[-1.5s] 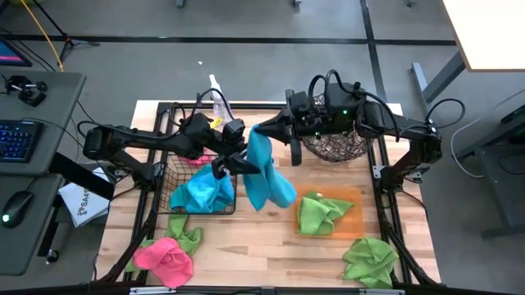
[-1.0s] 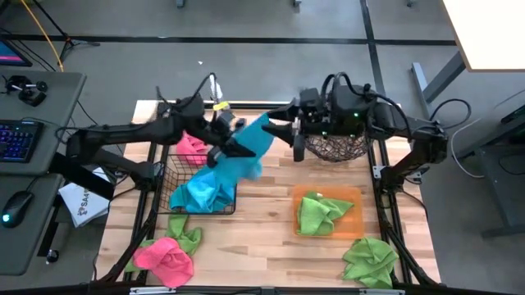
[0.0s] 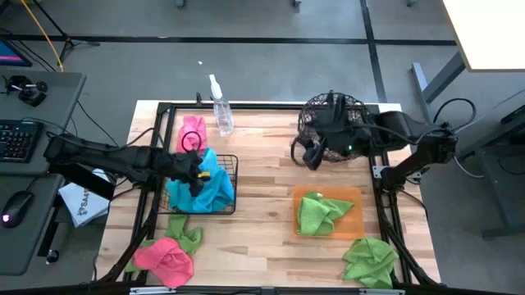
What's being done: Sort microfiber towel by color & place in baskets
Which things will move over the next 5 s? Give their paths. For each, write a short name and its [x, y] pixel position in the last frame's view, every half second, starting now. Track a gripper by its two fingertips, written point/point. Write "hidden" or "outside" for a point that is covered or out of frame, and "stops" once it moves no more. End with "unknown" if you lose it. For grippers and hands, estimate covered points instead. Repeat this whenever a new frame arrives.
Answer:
robot's left gripper: [209, 178]/[209, 178] [202, 191]/[204, 198] [195, 180]/[194, 192] [200, 178]/[199, 191] [198, 177]/[197, 191] [200, 181]/[200, 195] [201, 178]/[202, 192] [200, 177]/[201, 192] [203, 170]/[201, 192] [203, 169]/[201, 192] [217, 160]/[219, 185]
robot's right gripper: [296, 140]/[306, 127] [318, 170]/[328, 159] [319, 202]/[329, 191] [322, 195]/[330, 182] [326, 186]/[334, 173] [326, 186]/[334, 173] [326, 185]/[334, 172] [325, 185]/[334, 172] [325, 182]/[333, 170] [320, 183]/[329, 171] [319, 182]/[327, 170]

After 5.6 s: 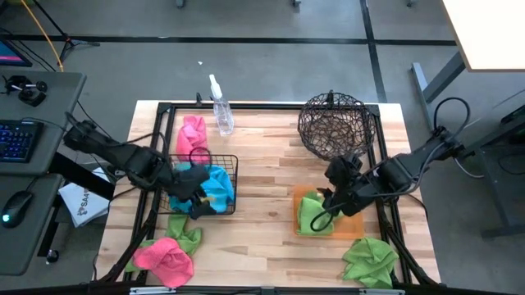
green microfiber towel: [169, 243] [169, 243] [169, 243] [173, 242] [192, 234] [223, 214] [283, 183] [314, 188] [323, 204] [323, 210] [322, 210]
pink microfiber towel: [166, 261] [166, 261] [166, 261] [168, 261] [184, 256] [211, 253] stops
robot's left gripper: [206, 196]/[215, 212] [192, 234]/[196, 258] [193, 232]/[195, 256] [193, 237]/[195, 249] [196, 240]/[196, 240] [210, 222]/[210, 222] [276, 184]/[276, 184] [319, 178]/[319, 178] [324, 206]/[324, 206] [316, 217]/[316, 217] [317, 210]/[317, 220]
robot's right gripper: [318, 189]/[325, 176] [318, 193]/[325, 180] [319, 193]/[325, 179] [318, 191]/[325, 178] [319, 190]/[326, 176] [318, 189]/[325, 176] [315, 176]/[320, 162] [323, 161]/[329, 147] stops

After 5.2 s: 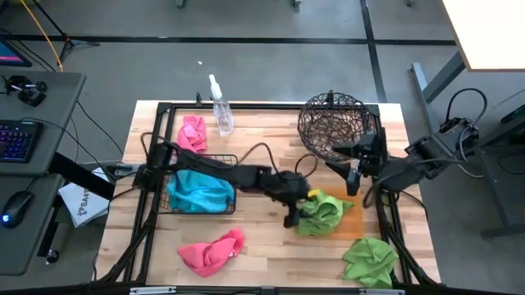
green microfiber towel: [370, 262] [370, 262] [370, 262] [371, 263] [369, 269] [317, 259] [323, 231] [328, 203] [330, 203] [326, 216] [321, 215]
robot's left gripper: [314, 201]/[313, 216] [274, 163]/[276, 177] [239, 149]/[241, 160] [237, 148]/[239, 159] [237, 146]/[239, 158] [236, 141]/[238, 152] [237, 144]/[237, 155] [237, 143]/[238, 154] [236, 141]/[238, 152] stops
robot's right gripper: [326, 162]/[332, 150] [332, 197]/[338, 185] [361, 261]/[369, 251] [363, 251]/[374, 243] [367, 260]/[368, 259] [328, 236]/[328, 236] [349, 194]/[349, 193] [360, 187]/[360, 187] [372, 171]/[372, 171] [346, 214]/[346, 214] [322, 203]/[322, 203]

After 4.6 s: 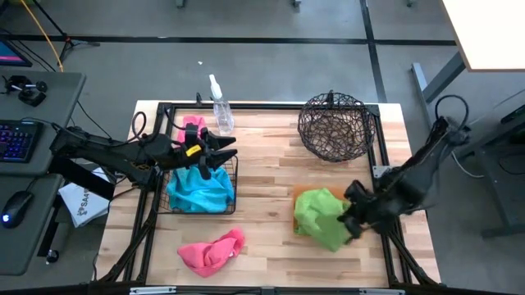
robot's left gripper: [236, 140]/[237, 151] [236, 139]/[237, 149] [236, 139]/[237, 149] [235, 141]/[236, 154] [232, 147]/[233, 158] [231, 143]/[233, 155] [231, 141]/[232, 154] [230, 140]/[232, 153] [195, 131]/[205, 136] [177, 141]/[187, 143] [182, 146]/[191, 148]
robot's right gripper: [339, 219]/[339, 219] [321, 205]/[321, 205] [324, 212]/[325, 211] [331, 202]/[341, 196] [331, 254]/[340, 247] [325, 213]/[337, 208] [318, 215]/[329, 210] [325, 199]/[336, 193] [318, 180]/[330, 175] stops

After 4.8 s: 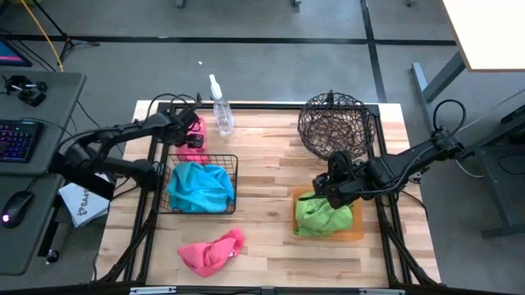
pink microfiber towel: [192, 140] [193, 137] [203, 125] [225, 137] [249, 156] [257, 161] [259, 165] [262, 164] [265, 163] [294, 144] [323, 130]
robot's left gripper: [179, 142]/[190, 143] [190, 142]/[191, 142] [197, 120]/[197, 120] [216, 142]/[216, 142] [247, 155]/[247, 155] [250, 155]/[250, 155] [256, 157]/[256, 157] [263, 162]/[263, 162] [264, 155]/[264, 161] [239, 146]/[241, 157] [234, 156]/[236, 165]
robot's right gripper: [317, 177]/[329, 172] [317, 176]/[329, 171] [297, 180]/[307, 172] [273, 166]/[278, 152] [266, 158]/[271, 145] [268, 163]/[273, 146] [270, 174]/[272, 157] [265, 176]/[266, 159] [266, 170]/[266, 169] [296, 146]/[296, 145] [334, 115]/[334, 115]

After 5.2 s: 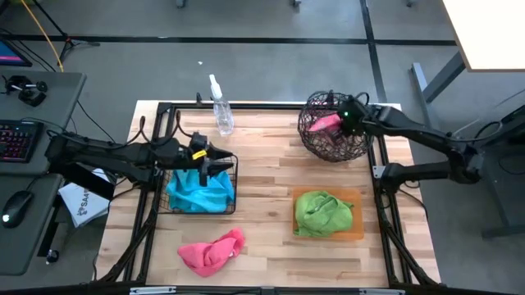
pink microfiber towel: [211, 253] [211, 253] [211, 253] [211, 253] [211, 253] [212, 252] [236, 203] [259, 157] [268, 144] [274, 143] [304, 136]
robot's left gripper: [232, 155]/[233, 164] [232, 153]/[233, 161] [231, 154]/[231, 163] [217, 225]/[214, 238] [210, 245]/[208, 259] [212, 246]/[210, 260] [226, 231]/[226, 231] [258, 150]/[258, 150] [269, 143]/[269, 143] [272, 140]/[273, 144] [246, 118]/[250, 130]
robot's right gripper: [339, 126]/[339, 126] [340, 125]/[348, 124] [333, 126]/[348, 124] [325, 139]/[339, 135] [328, 140]/[342, 134] [328, 139]/[342, 133] [315, 142]/[324, 136] [293, 135]/[293, 126] [268, 144]/[274, 137] [268, 141]/[270, 140] [308, 121]/[309, 121]

